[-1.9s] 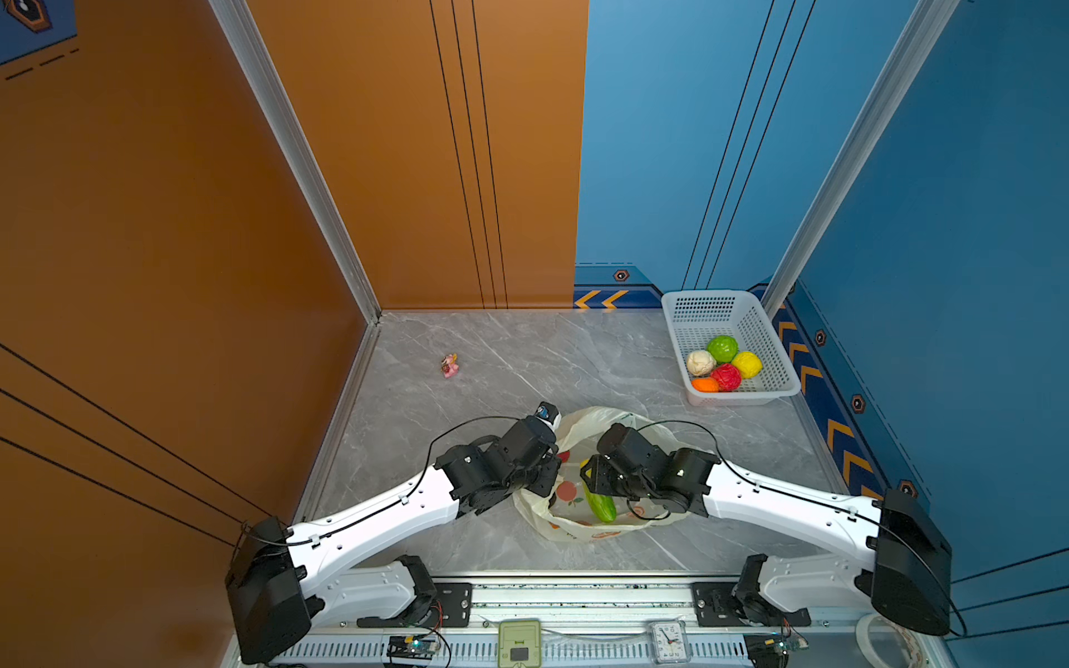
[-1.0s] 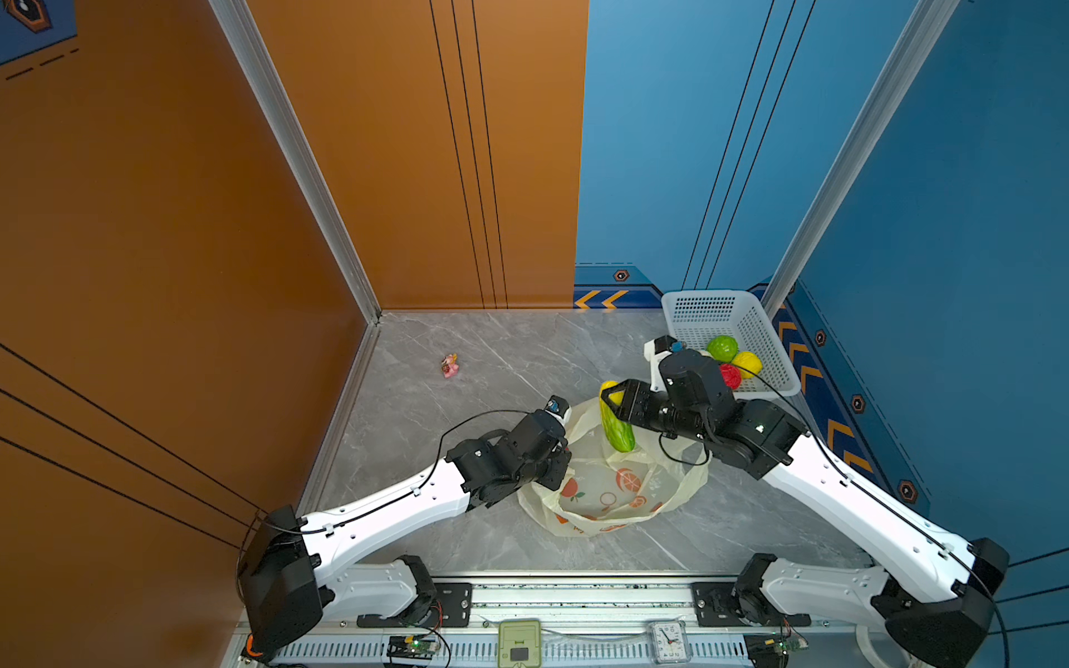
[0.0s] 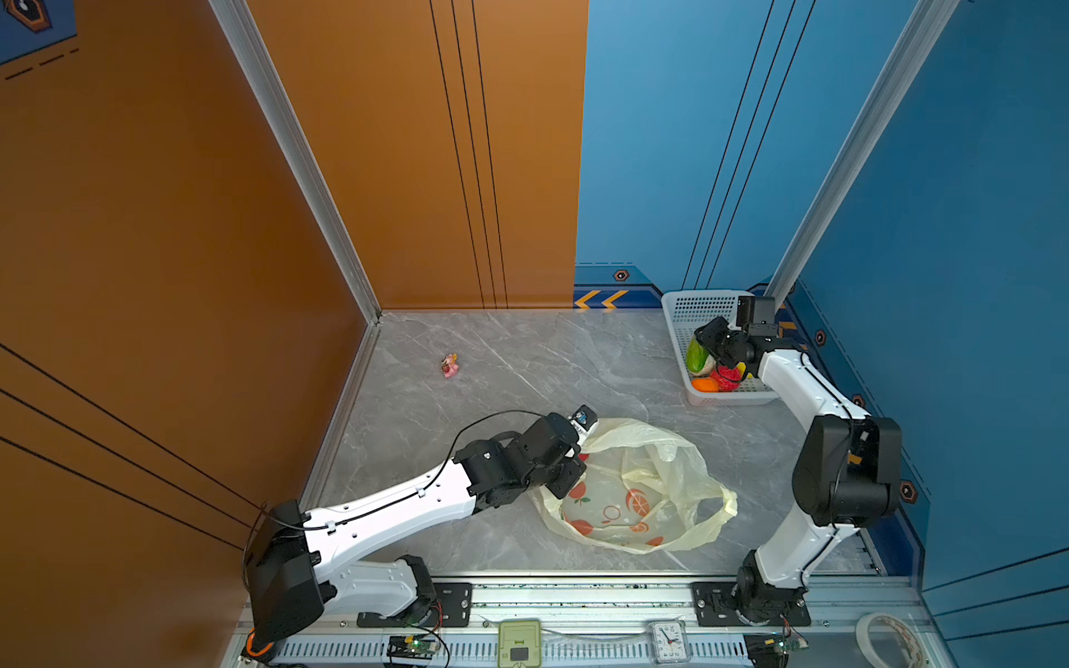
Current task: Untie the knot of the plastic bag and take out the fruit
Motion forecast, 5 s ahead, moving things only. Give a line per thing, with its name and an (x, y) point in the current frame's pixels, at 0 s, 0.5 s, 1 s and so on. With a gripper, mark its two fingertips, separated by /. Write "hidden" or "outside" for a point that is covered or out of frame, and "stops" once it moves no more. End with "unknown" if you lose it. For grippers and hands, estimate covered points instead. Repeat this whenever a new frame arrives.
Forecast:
pale yellow plastic bag: (631, 484) (635, 488) (626, 498) (623, 505) (625, 506) (625, 507) (627, 507) (626, 501) (618, 474) (605, 474) (581, 476)
robot's left gripper: (576, 458)/(576, 458) (571, 454)/(572, 455) (565, 454)/(566, 455) (560, 464)/(560, 464) (555, 456)/(556, 456) (551, 454)/(552, 455) (556, 452)/(556, 452) (559, 448)/(559, 449) (553, 456)/(553, 457) (539, 467)/(540, 467) (531, 470)/(532, 471)
robot's right gripper: (698, 332)/(709, 343) (697, 314)/(708, 324) (686, 322)/(702, 337) (648, 320)/(669, 332) (586, 413)/(609, 416) (574, 506)/(598, 498) (591, 532)/(616, 522) (586, 532)/(611, 520) (559, 495)/(594, 497) (528, 491)/(563, 495) (509, 499)/(546, 501)

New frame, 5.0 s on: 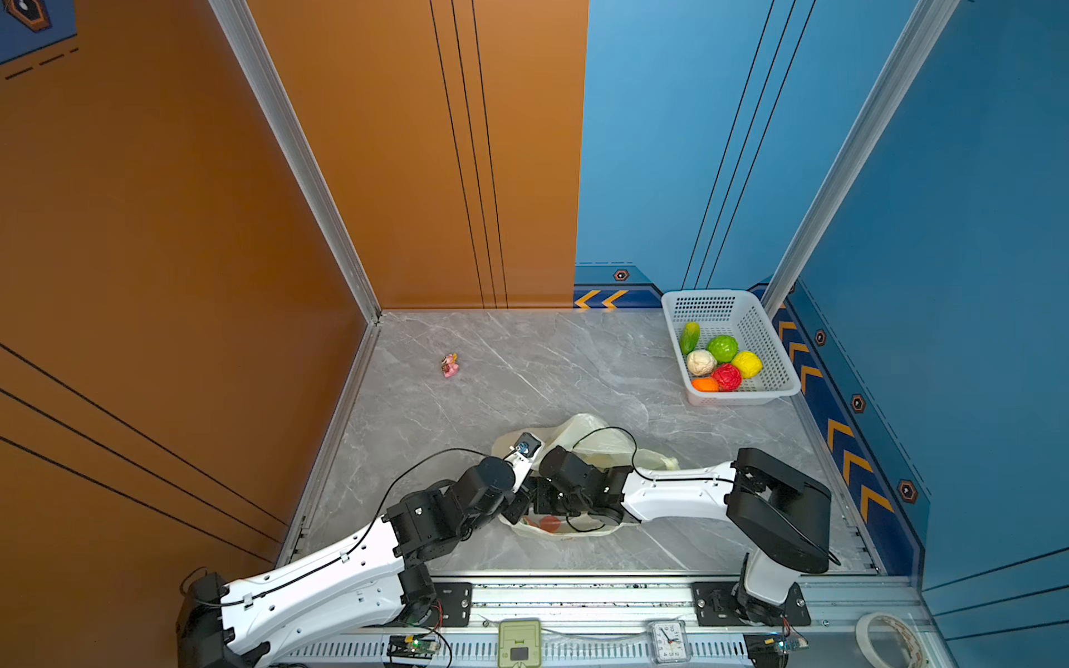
pale yellow plastic bag: (581, 476) (571, 474) (576, 476) (578, 473) (571, 469) (569, 456) (575, 457) (583, 454) (592, 450) (601, 456) (611, 456)
dark purple round fruit: hidden hidden hidden hidden hidden hidden (529, 471) (545, 474) (564, 476) (570, 474) (591, 417)
red-yellow fruit with green leaves: hidden hidden (529, 489) hidden hidden hidden hidden hidden (552, 458) (558, 473) (563, 474)
robot's left gripper: (531, 470)/(532, 471) (523, 474)/(523, 474) (519, 482)/(520, 483) (524, 462)/(525, 462) (532, 452)/(533, 453) (527, 454)/(528, 454) (518, 457)/(519, 458) (519, 457)/(520, 457) (533, 436)/(534, 436) (543, 431)/(544, 431) (548, 425)/(549, 426)
robot's right gripper: (509, 499)/(546, 501) (515, 494)/(541, 497) (536, 483)/(563, 488) (507, 485)/(537, 488) (498, 479)/(526, 485) (503, 464)/(518, 469) (523, 456)/(538, 463) (542, 463)/(558, 469) (559, 471)/(577, 474) (566, 466)/(584, 469) (591, 407)/(607, 414)

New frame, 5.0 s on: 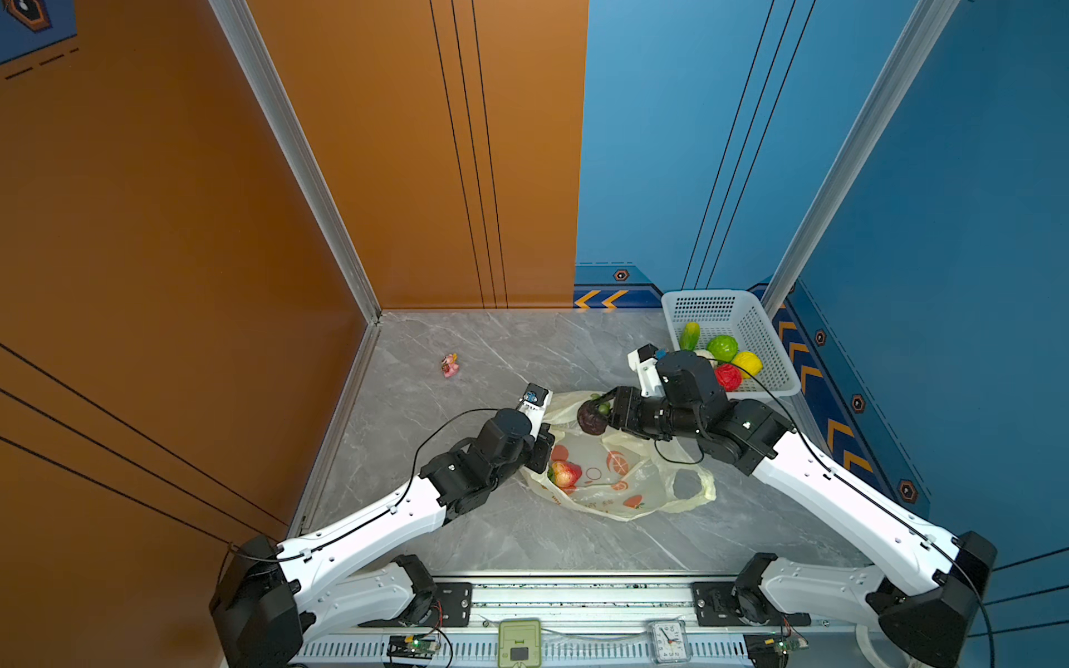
pale yellow plastic bag: (611, 456) (615, 451) (617, 456) (619, 458) (614, 466) (607, 471) (602, 474) (595, 473) (590, 473) stops
dark purple round fruit: (591, 417) (681, 353) (715, 332) (717, 324) hidden (718, 327) stops
red-yellow fruit with green leaves: (563, 474) (563, 475) (563, 478) (563, 480) (557, 483) (554, 488) (554, 492) (553, 495) (553, 496) (554, 501) (553, 505)
robot's left gripper: (548, 425)/(549, 426) (549, 428)/(550, 429) (552, 434)/(553, 434) (550, 438)/(551, 438) (540, 437)/(541, 438) (534, 448)/(535, 448) (534, 457)/(534, 458) (536, 459)/(536, 460) (537, 458)/(538, 459) (543, 463)/(543, 464) (541, 467)/(542, 467)
robot's right gripper: (590, 408)/(606, 414) (685, 342)/(697, 356) (716, 321)/(727, 334) (707, 314)/(730, 333) (696, 304)/(722, 323) (616, 381)/(646, 387) (561, 479)/(593, 468) (560, 516)/(593, 504) (559, 526)/(594, 516) (554, 488)/(589, 495) (540, 493)/(578, 505)

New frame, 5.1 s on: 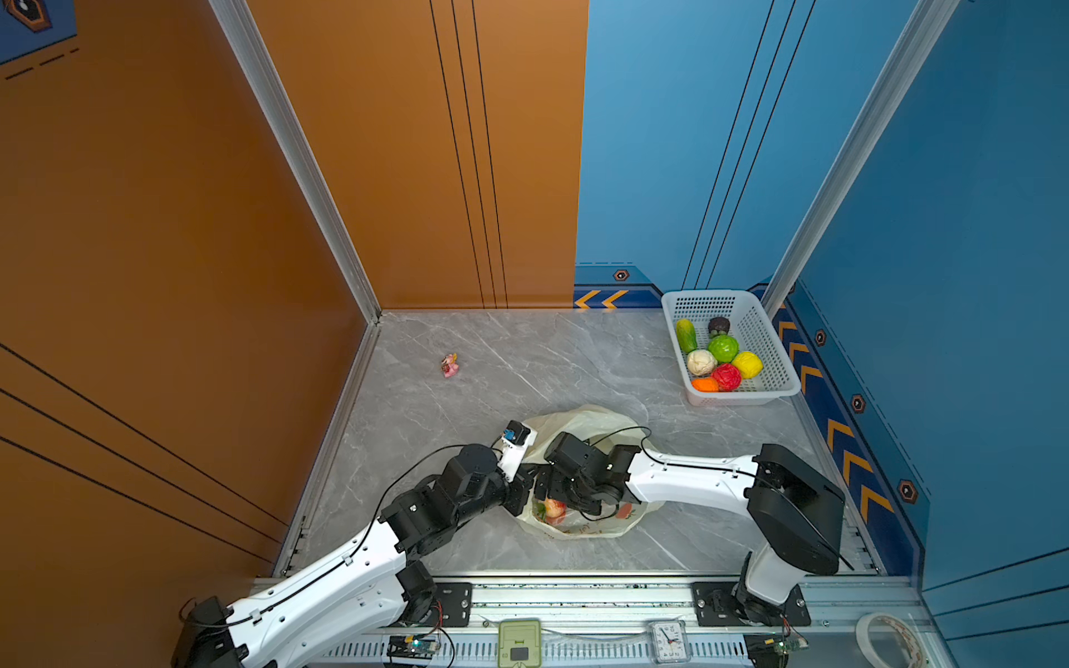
red-yellow fruit with green leaves: (553, 506) (550, 511) (557, 506) (565, 500) (576, 485) (599, 430) (623, 376) (678, 346) (723, 335) (718, 328) (703, 330)
robot's left gripper: (541, 468)/(541, 468) (537, 471)/(538, 471) (536, 473)/(537, 474) (536, 472)/(537, 472) (542, 451)/(542, 451) stops
robot's right gripper: (535, 491)/(573, 502) (539, 497)/(559, 502) (546, 481)/(566, 488) (559, 477)/(579, 483) (559, 484)/(579, 488) (562, 449)/(581, 454) (614, 359)/(629, 370) (674, 326)/(688, 339) (722, 322)/(737, 335) (713, 315)/(730, 328) (698, 315)/(729, 334)

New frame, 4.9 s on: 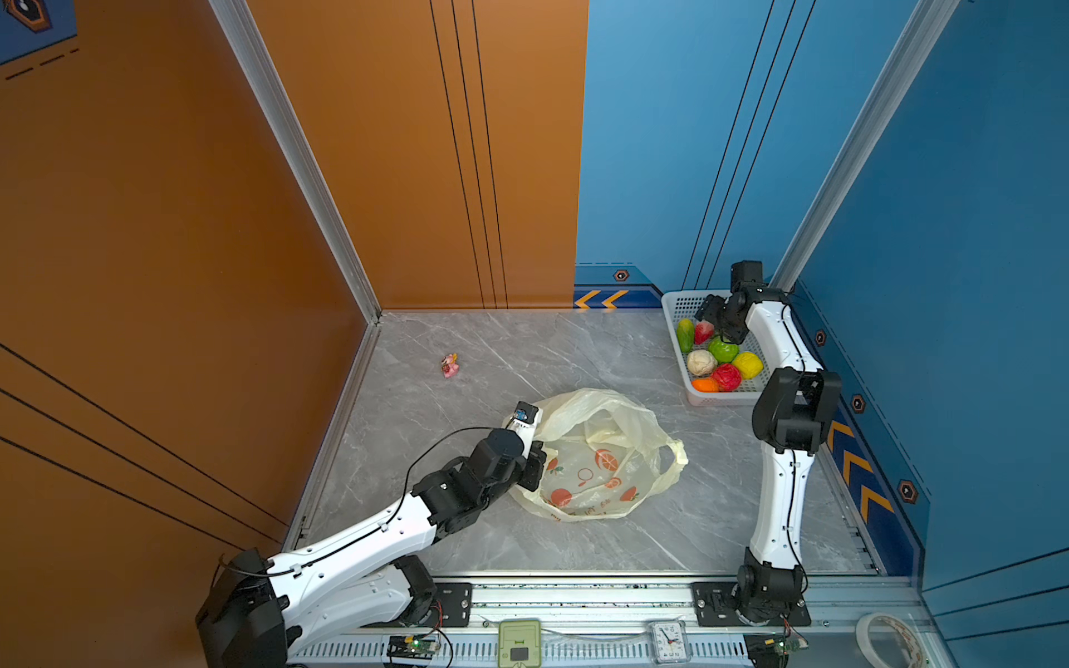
pale yellow plastic bag: (596, 456) (599, 449) (598, 417) (605, 384) (620, 384) (601, 395) stops
robot's left gripper: (542, 444)/(543, 444) (541, 434)/(542, 435) (545, 387)/(546, 387) (557, 354)/(564, 356) (551, 361)/(580, 370) (538, 407)/(569, 421) (481, 418)/(521, 432) (433, 422)/(477, 425) (412, 415)/(453, 411) (413, 408)/(453, 403) (414, 403)/(454, 399)
robot's right gripper: (700, 316)/(726, 332) (690, 320)/(727, 338) (683, 379)/(726, 396) (688, 412)/(732, 432) (694, 417)/(739, 438) (693, 417)/(738, 436) (692, 423)/(738, 436) (702, 405)/(746, 415) (695, 404)/(736, 409) stops

